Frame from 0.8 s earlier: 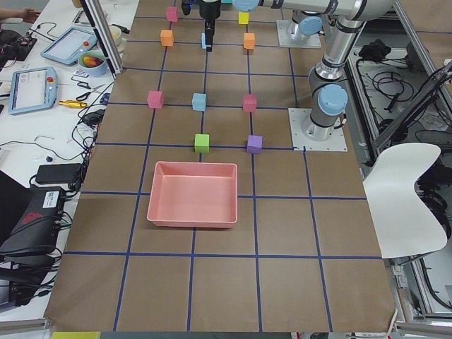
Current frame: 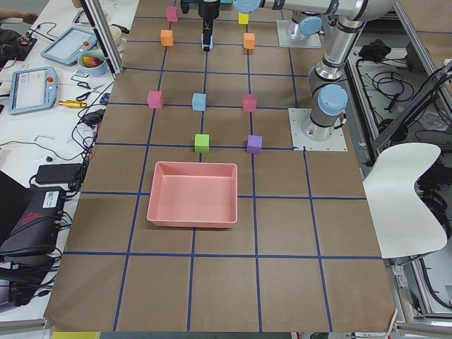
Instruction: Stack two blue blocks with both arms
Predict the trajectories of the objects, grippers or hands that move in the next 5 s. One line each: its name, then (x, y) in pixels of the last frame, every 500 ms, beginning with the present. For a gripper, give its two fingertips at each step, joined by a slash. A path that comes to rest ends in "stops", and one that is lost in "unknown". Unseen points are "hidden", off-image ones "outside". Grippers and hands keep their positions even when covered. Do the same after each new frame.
light blue block: (207, 41) (207, 41) (207, 41) (209, 44) (218, 55) (227, 67) (227, 68) (227, 68) (227, 68) hidden hidden
light blue block: (199, 102) (199, 102) (199, 102) (199, 102) (199, 102) (199, 102) (199, 102) (199, 102) (199, 102) (199, 102) (203, 93)
left gripper: (206, 51)/(208, 44) (207, 51)/(208, 44) (207, 51)/(208, 44) (208, 51)/(208, 44) (208, 51)/(209, 44) (209, 51)/(210, 44) (207, 65)/(208, 57) (206, 78)/(206, 71) (204, 92)/(205, 84) (202, 101)/(203, 94) (206, 96)/(207, 89)
right gripper: (207, 45)/(208, 37) (207, 45)/(208, 38) (207, 45)/(208, 38) (209, 47)/(210, 41) (219, 59)/(219, 53) (228, 71)/(228, 64) (228, 72)/(228, 65) (228, 72)/(228, 65) (227, 72)/(227, 65) outside outside

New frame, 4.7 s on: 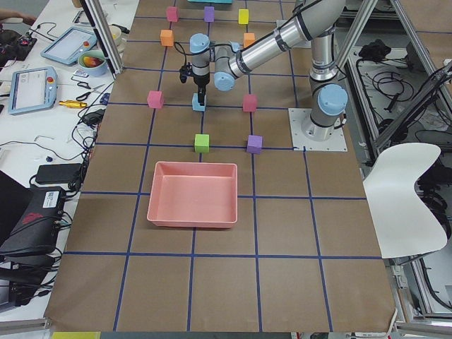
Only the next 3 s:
light blue block: (199, 102) (206, 87) (213, 72) (220, 60) (228, 59) stops
left gripper: (201, 105)/(202, 98) (209, 90)/(210, 83) (217, 75)/(218, 68) (225, 62)/(226, 56) (233, 60)/(233, 55) (234, 61)/(234, 54) (230, 60)/(230, 53)

